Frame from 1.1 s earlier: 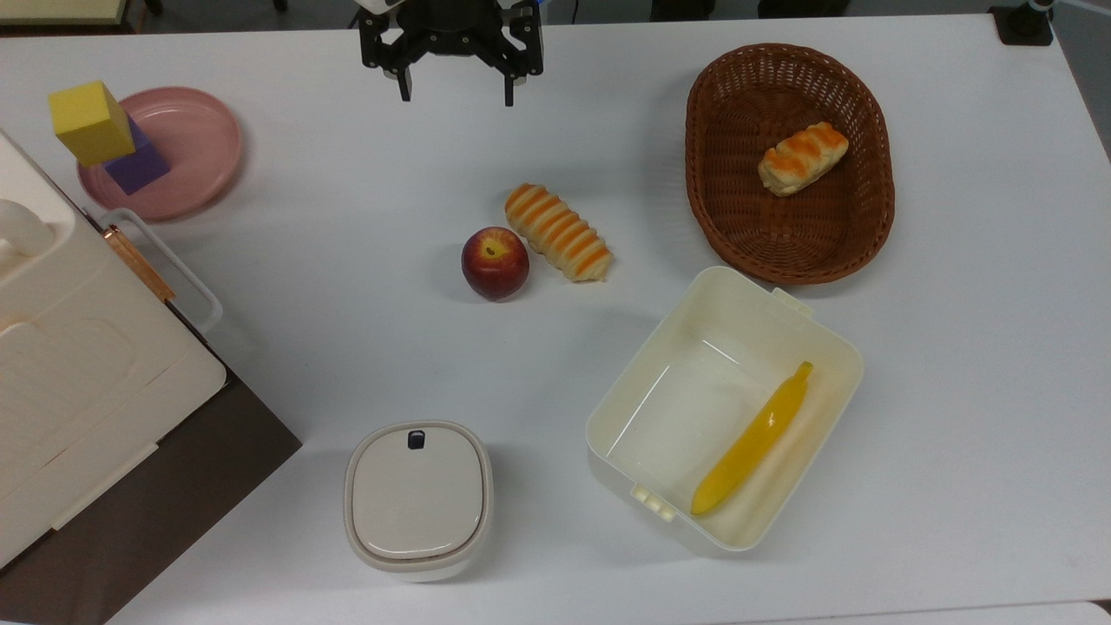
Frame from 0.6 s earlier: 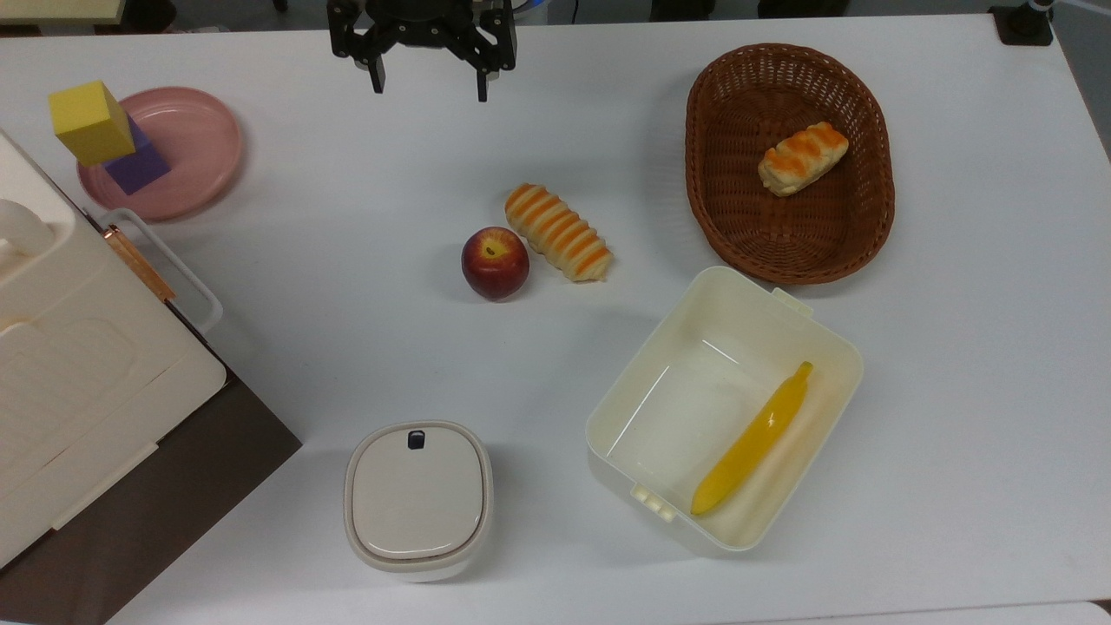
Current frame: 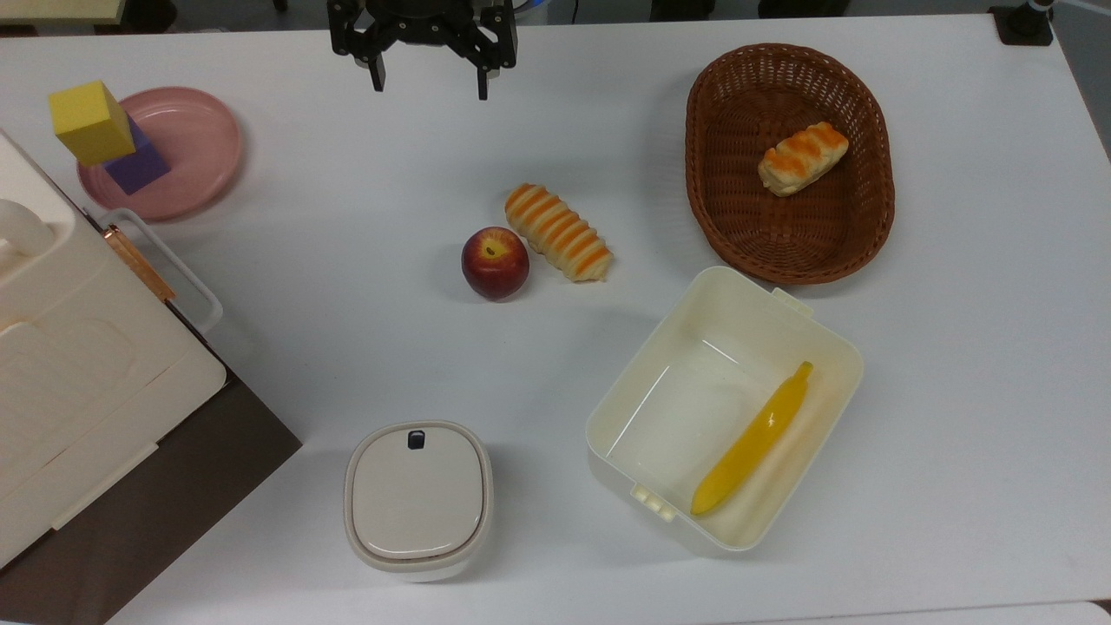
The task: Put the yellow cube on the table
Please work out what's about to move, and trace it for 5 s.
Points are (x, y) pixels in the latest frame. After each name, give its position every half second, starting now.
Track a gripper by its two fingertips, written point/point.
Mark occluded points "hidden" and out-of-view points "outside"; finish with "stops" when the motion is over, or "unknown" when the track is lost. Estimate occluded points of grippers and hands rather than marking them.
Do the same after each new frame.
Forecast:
yellow cube: (92, 123) (92, 123) (92, 123) (92, 123) (92, 123) (92, 123) (92, 123) (92, 123) (91, 119) (90, 104) (163, 117)
gripper: (384, 84)/(480, 93) (385, 89)/(480, 95) (367, 100)/(462, 105) (147, 39)/(244, 44) (27, 4)/(121, 3) (6, 76)/(93, 75) (36, 98)/(118, 87) (50, 109)/(129, 96) (68, 113)/(115, 105) (57, 87)/(107, 79) (130, 109)/(183, 101)

